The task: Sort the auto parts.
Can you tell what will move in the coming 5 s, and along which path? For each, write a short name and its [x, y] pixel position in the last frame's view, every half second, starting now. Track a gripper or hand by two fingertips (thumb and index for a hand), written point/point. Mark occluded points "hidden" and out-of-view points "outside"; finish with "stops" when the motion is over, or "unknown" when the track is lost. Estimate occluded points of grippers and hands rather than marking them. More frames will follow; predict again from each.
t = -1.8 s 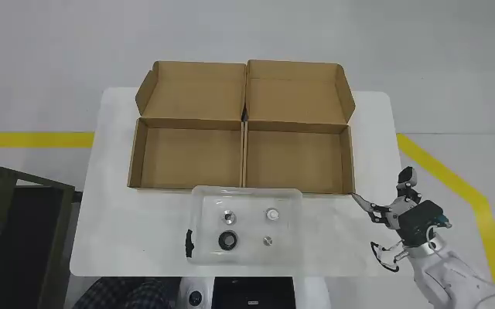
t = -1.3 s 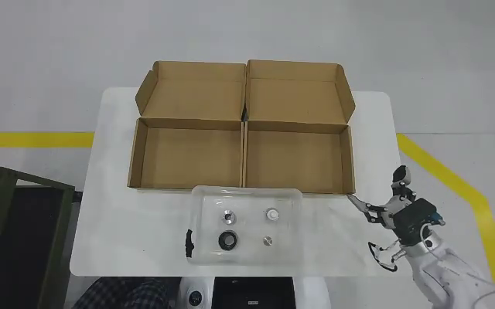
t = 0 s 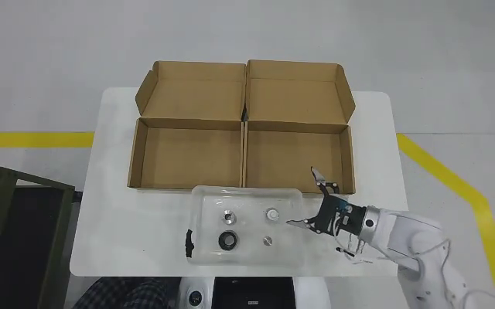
small white bottle: [271, 215] [271, 215] [271, 215] [271, 215] [271, 215] [269, 216] [265, 212] [263, 197] [265, 180] [267, 162] [268, 147]
robot's right gripper: [287, 225]/[307, 170] [275, 234]/[289, 178] [267, 245]/[276, 189] [265, 248]/[271, 196] [264, 233]/[269, 202] [264, 225]/[265, 208] [258, 226]/[260, 207] [259, 205]/[263, 185] [264, 183]/[270, 163] [263, 170]/[269, 151] [261, 152]/[268, 136]

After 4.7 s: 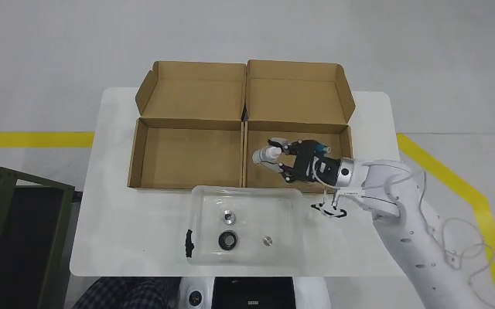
small white bottle: [267, 155] [268, 142] [265, 144] stops
human hand: outside [114, 297]/[76, 306] [121, 290]/[85, 296] [112, 296]/[77, 305] outside outside outside outside outside outside outside
robot's right gripper: [261, 162]/[267, 144] [262, 147]/[268, 133] [258, 147]/[264, 134] [256, 154]/[268, 127] [257, 177]/[276, 125] [267, 226]/[277, 168] [271, 250]/[274, 194] [270, 256]/[269, 202] [270, 259]/[267, 207] [267, 250]/[265, 219] [264, 243]/[263, 236]

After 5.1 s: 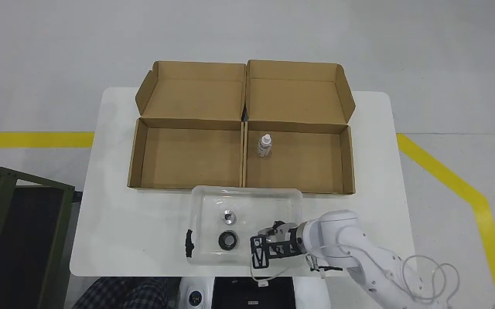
small metal part with yellowish end: hidden hidden [259, 198] [266, 179] [269, 171] [274, 166] [278, 161] hidden hidden hidden hidden
robot's right gripper: [263, 243]/[263, 236] [256, 235]/[255, 227] [257, 202]/[258, 193] [265, 185]/[268, 174] [268, 177]/[271, 166] [271, 169]/[274, 160] [274, 164]/[277, 157] [279, 159]/[282, 153] [278, 160]/[281, 154] [274, 166]/[282, 149] [269, 168]/[278, 146]

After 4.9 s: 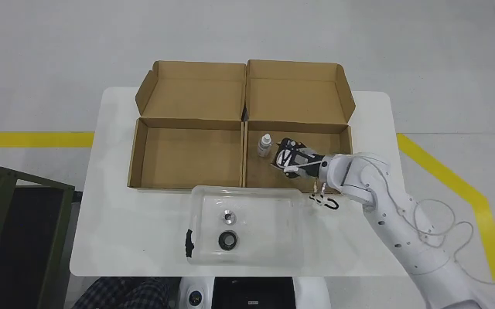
silver metal cylinder: [229, 218] [229, 218] [229, 218] [229, 218] hidden hidden hidden hidden hidden [229, 207] [232, 197]
robot's right gripper: [270, 166]/[279, 145] [260, 192]/[267, 165] [244, 220]/[248, 192] [236, 222]/[239, 196] [231, 225]/[233, 200] [228, 227]/[229, 203] [225, 231]/[226, 206] [223, 225]/[224, 212] [221, 221]/[221, 207] [222, 216]/[224, 199] [228, 201]/[231, 181]

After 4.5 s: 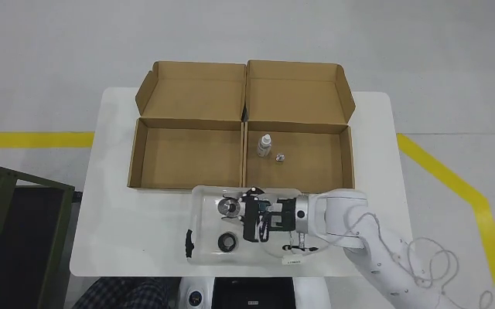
silver metal cylinder: [229, 207] [232, 197] [236, 187] [237, 183] [237, 178] [229, 161] [221, 146] [216, 142] hidden hidden hidden
robot's right gripper: [222, 216]/[224, 199] [228, 201]/[231, 181] [230, 193]/[233, 174] [230, 193]/[233, 174] [229, 188]/[233, 170] [221, 169]/[225, 154] [214, 152]/[218, 140] [207, 146]/[213, 134] [209, 142]/[215, 132] [213, 145]/[218, 135] [214, 148]/[220, 136]

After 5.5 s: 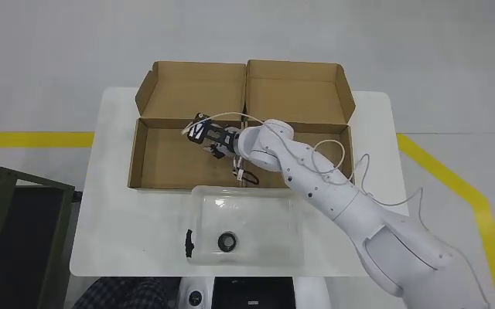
black ring bearing: [227, 242] [227, 242] [227, 242] [227, 242] [227, 242] [227, 242] [227, 242] [226, 239] [223, 234] [225, 222] [230, 209]
robot's right gripper: [204, 151]/[214, 129] [195, 167]/[202, 141] [212, 202]/[218, 169] [224, 236]/[225, 199] [236, 251]/[236, 208] [235, 259]/[233, 217] [231, 260]/[228, 219] [224, 255]/[221, 223] [219, 248]/[217, 224] [221, 236]/[220, 211] [225, 223]/[225, 196]

